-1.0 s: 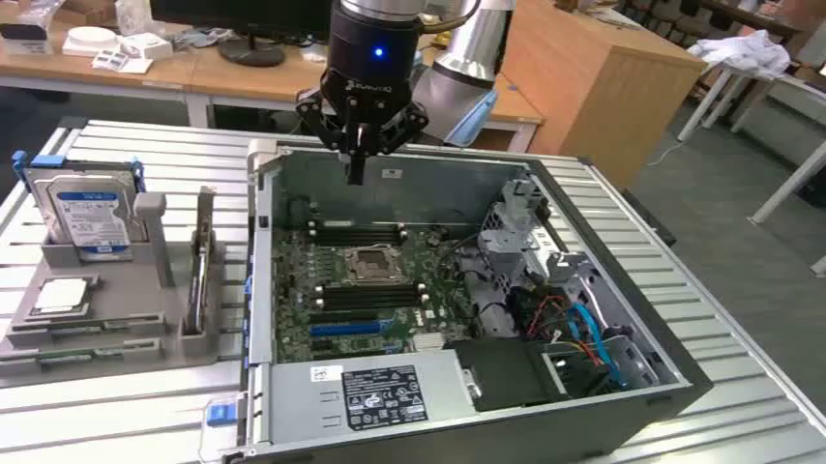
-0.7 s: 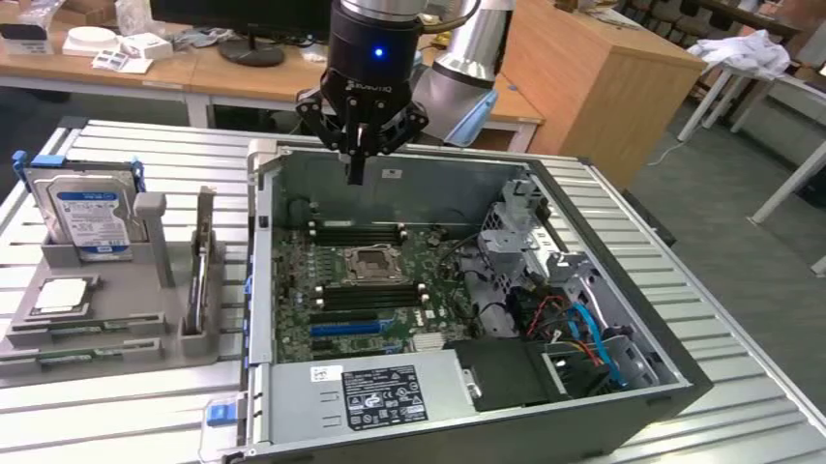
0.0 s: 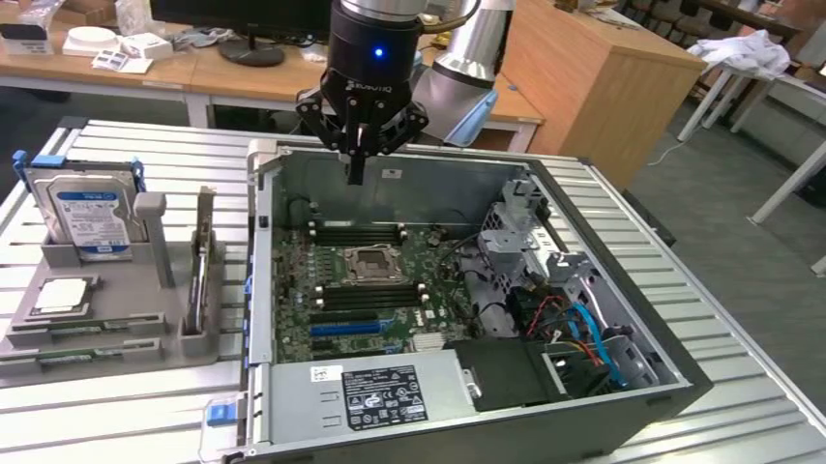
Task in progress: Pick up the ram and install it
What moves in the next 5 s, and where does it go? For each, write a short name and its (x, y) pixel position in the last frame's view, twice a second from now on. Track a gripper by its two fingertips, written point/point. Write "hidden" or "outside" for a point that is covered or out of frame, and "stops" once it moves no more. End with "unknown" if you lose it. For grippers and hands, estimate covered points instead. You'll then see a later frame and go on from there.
gripper: (353, 179)/(353, 179) (353, 179)/(353, 179) (353, 179)/(352, 179) (342, 178)/(342, 178) (330, 178)/(329, 178) (317, 177)/(317, 177) (305, 176)/(305, 176) (293, 176)/(292, 176) (282, 176)/(281, 175) (271, 175)/(271, 175) (260, 175)/(259, 174)

